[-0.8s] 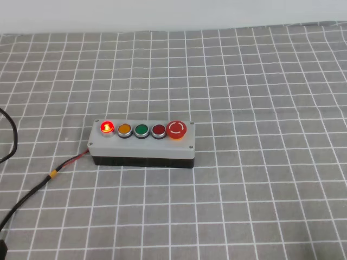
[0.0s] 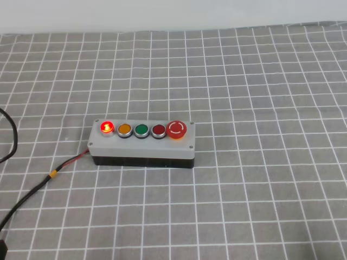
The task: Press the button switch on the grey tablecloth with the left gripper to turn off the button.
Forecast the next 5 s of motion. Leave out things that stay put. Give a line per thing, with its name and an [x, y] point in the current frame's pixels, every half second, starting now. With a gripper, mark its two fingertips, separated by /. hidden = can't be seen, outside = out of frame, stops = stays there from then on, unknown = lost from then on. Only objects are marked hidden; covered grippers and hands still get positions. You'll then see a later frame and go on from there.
left gripper: [0, 241]/[3, 241] [0, 241]/[3, 241] outside outside outside outside [68, 126]/[73, 126] [100, 118]/[104, 117] [105, 120]/[109, 120] [97, 121]/[102, 120] [74, 125]/[79, 124]

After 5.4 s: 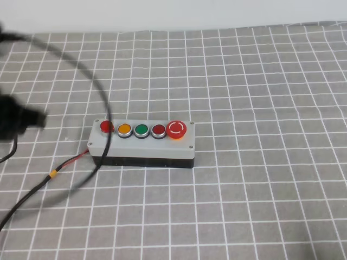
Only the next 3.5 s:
left gripper: [3, 139]/[9, 139] outside outside [3, 219]/[7, 219] [11, 243]/[17, 243] stops

